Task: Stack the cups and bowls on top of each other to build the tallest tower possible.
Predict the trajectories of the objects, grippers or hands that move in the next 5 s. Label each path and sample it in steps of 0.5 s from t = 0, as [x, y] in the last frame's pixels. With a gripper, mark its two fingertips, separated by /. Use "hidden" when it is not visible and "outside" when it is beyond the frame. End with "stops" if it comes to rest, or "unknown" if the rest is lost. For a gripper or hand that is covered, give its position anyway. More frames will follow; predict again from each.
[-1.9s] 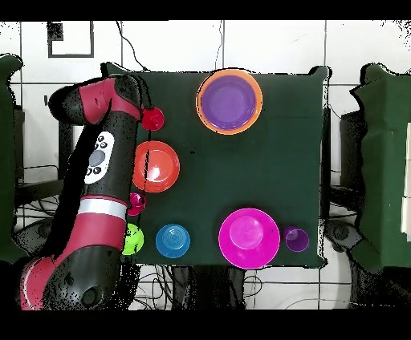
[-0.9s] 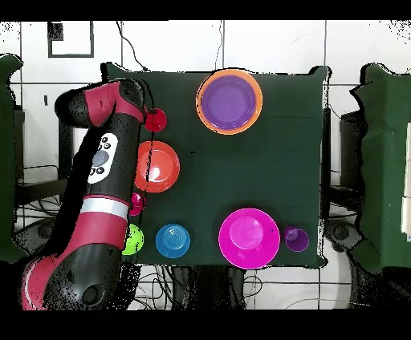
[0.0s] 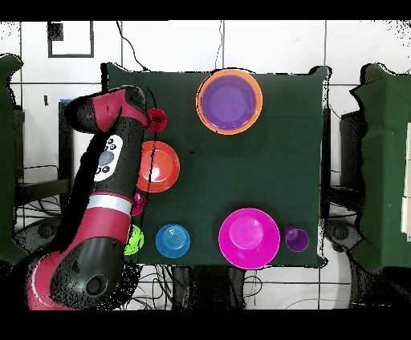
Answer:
red cup: [156, 120] [158, 119] [157, 118] [152, 109] [149, 92] hidden hidden hidden hidden hidden [194, 41]
gripper: [149, 127]/[158, 122] [152, 124]/[152, 124] [152, 123]/[152, 123] [146, 112]/[146, 112] [143, 93]/[143, 93] [135, 81]/[135, 81] [124, 69]/[124, 69] [126, 54]/[126, 54] [149, 48]/[149, 48] [168, 48]/[168, 48] [182, 47]/[182, 47]

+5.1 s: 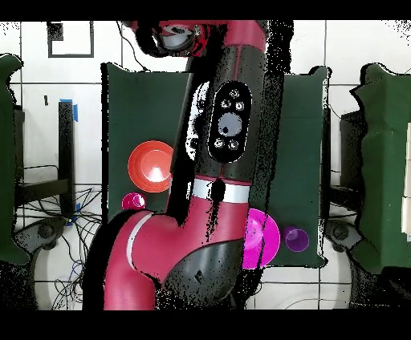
red cup: [194, 41] [209, 37] [223, 36] hidden hidden hidden hidden hidden hidden hidden hidden
gripper: [184, 47]/[184, 47] [195, 40]/[195, 40] [208, 43]/[208, 43] [207, 48]/[207, 48] [204, 54]/[204, 54] [212, 58]/[212, 58] [218, 64]/[218, 64] [223, 65]/[223, 65] [223, 66]/[223, 66] [222, 73]/[222, 73] [216, 77]/[216, 77]

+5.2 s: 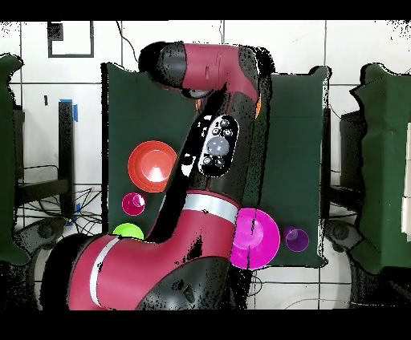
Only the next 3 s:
gripper: [211, 78]/[211, 78] [207, 77]/[207, 77] [207, 77]/[207, 77] [207, 80]/[207, 80] [205, 80]/[205, 80] [205, 87]/[205, 87] [206, 101]/[206, 101]

